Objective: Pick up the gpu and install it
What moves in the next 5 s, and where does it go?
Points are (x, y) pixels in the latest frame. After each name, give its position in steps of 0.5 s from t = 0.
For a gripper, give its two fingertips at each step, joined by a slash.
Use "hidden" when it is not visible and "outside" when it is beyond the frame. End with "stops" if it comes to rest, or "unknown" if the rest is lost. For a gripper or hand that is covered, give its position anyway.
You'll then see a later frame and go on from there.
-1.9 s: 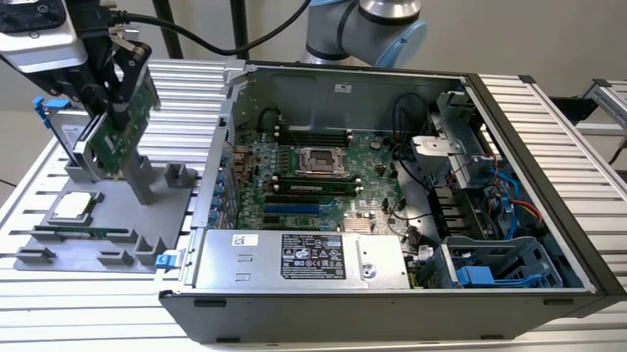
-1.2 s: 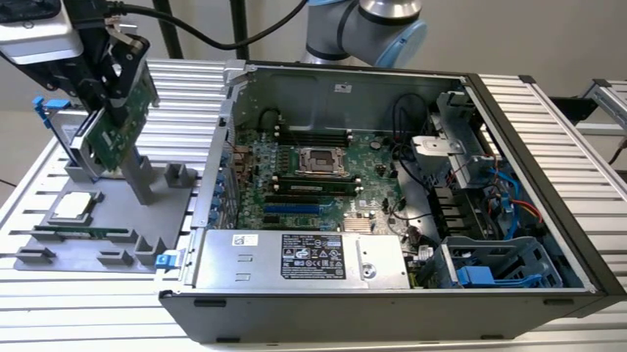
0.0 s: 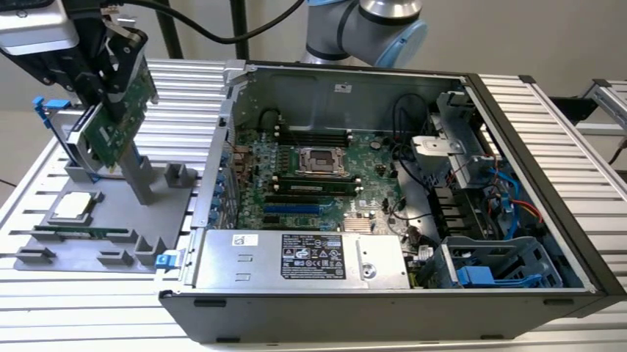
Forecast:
green graphics card: (115, 119) (115, 119) (116, 119) (118, 119) (122, 120) (127, 120) (132, 120) (137, 120) (142, 120) stops
gripper: (112, 117)/(112, 117) (112, 116)/(112, 116) (112, 116)/(112, 116) (115, 116)/(115, 116) (121, 117)/(121, 117) (129, 117)/(129, 117) (132, 116)/(132, 116) (135, 115)/(135, 115) (142, 115)/(142, 115) stops

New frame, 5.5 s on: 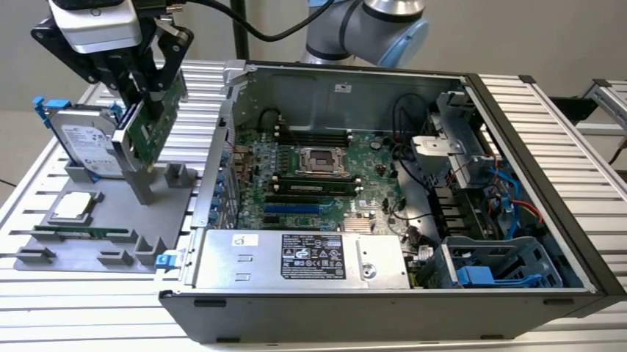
green graphics card: (150, 120) (158, 121) (163, 121) (166, 121) (169, 121) (173, 122) (176, 122) (180, 122) (183, 122) stops
gripper: (151, 115)/(151, 115) (158, 115)/(158, 115) (163, 115)/(163, 115) (167, 115)/(167, 115) (170, 116)/(170, 116) (172, 116)/(172, 116) (177, 116)/(177, 116) (181, 116)/(181, 116) (184, 116)/(184, 116) stops

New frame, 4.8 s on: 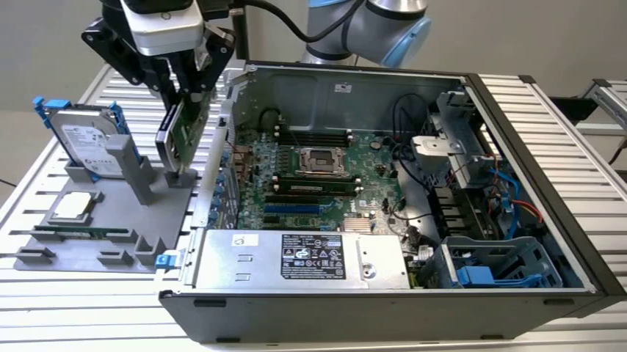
green graphics card: (186, 122) (189, 123) (192, 123) (195, 123) (199, 123) (205, 123) (210, 123) (217, 124) (223, 124) (228, 124) (234, 124)
gripper: (187, 116)/(187, 116) (189, 116)/(189, 116) (191, 116)/(191, 116) (196, 116)/(196, 116) (202, 116)/(202, 116) (208, 116)/(208, 116) (214, 117)/(214, 117) (221, 117)/(221, 117) (228, 117)/(228, 117) (234, 117)/(234, 117) (240, 117)/(240, 117)

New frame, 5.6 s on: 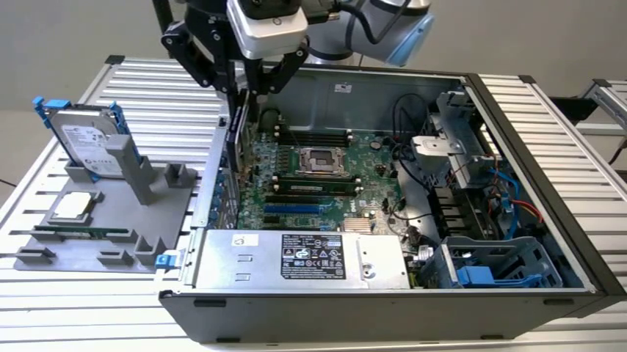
green graphics card: (241, 124) (248, 124) (255, 125) (262, 125) (269, 125) (276, 125) (284, 126) (292, 126) (299, 126) (307, 127) (314, 127)
gripper: (247, 117)/(247, 117) (253, 117)/(253, 117) (260, 117)/(260, 117) (266, 118)/(266, 118) (273, 118)/(273, 118) (281, 118)/(281, 118) (288, 118)/(288, 118) (295, 118)/(295, 118) (303, 118)/(303, 118) (309, 119)/(309, 119) (317, 119)/(317, 119)

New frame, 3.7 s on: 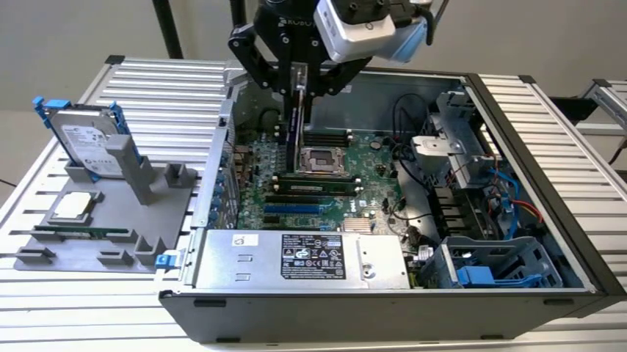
green graphics card: (295, 126) (302, 126) (310, 127) (317, 127) (324, 127) stops
gripper: (298, 118)/(298, 118) (305, 119)/(305, 119) (312, 119)/(312, 119) (320, 119)/(320, 119) (326, 119)/(326, 119) stops

